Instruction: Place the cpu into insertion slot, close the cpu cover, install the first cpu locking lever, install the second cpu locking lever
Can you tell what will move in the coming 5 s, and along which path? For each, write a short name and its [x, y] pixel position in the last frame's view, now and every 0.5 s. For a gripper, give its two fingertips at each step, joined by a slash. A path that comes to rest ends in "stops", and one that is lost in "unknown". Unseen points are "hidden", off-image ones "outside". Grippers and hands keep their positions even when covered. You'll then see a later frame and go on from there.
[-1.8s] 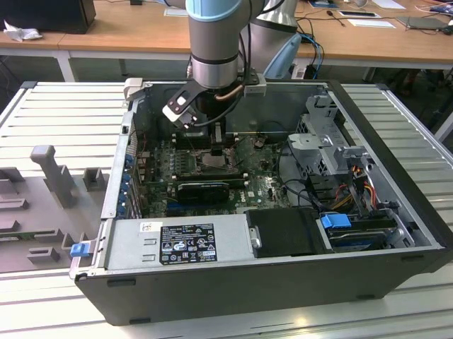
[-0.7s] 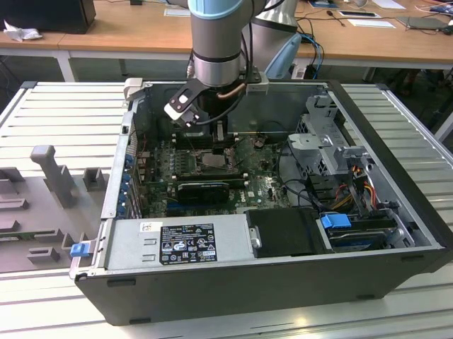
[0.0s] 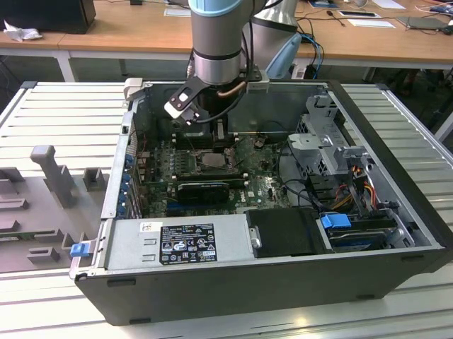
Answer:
gripper: [219, 153]/[218, 153] [219, 151]/[219, 151] [219, 150]/[219, 150] [219, 149]/[219, 149] [219, 148]/[219, 148] [219, 146]/[219, 146] [221, 144]/[221, 144] [223, 144]/[223, 143] [224, 141]/[224, 141] stops

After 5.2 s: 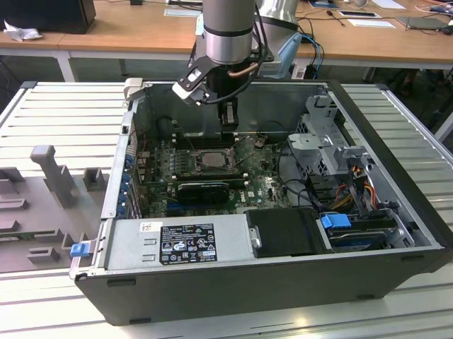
gripper: [226, 140]/[226, 140] [227, 140]/[227, 140] [228, 140]/[228, 140] [231, 140]/[231, 140] [236, 140]/[236, 139] [244, 140]/[244, 139] [252, 140]/[252, 140] [259, 141]/[259, 141] [260, 144]/[260, 144] stops

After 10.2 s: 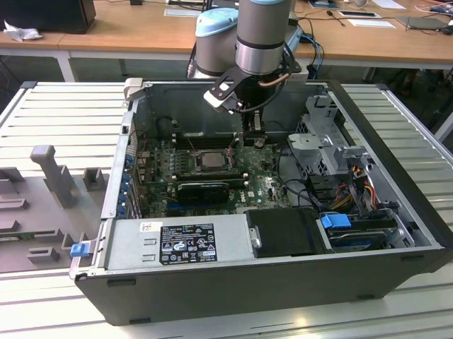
metal CPU socket cover: [233, 149] [231, 149] [226, 151] [219, 156] [214, 160] stops
gripper: [247, 146]/[247, 146] [245, 146]/[245, 146] [242, 146]/[242, 146] [237, 146]/[237, 146] [229, 149]/[229, 149] [225, 153]/[225, 152] [217, 153]/[217, 153] [214, 153]/[214, 153] [213, 153]/[213, 153] [213, 151]/[213, 151] [213, 149]/[213, 149]

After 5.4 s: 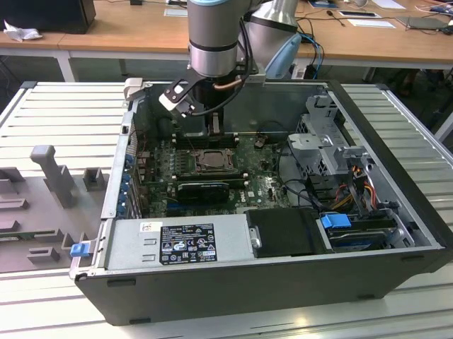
gripper: [214, 148]/[214, 147] [214, 147]/[214, 146] [214, 143]/[214, 143] [214, 138]/[214, 138] stops

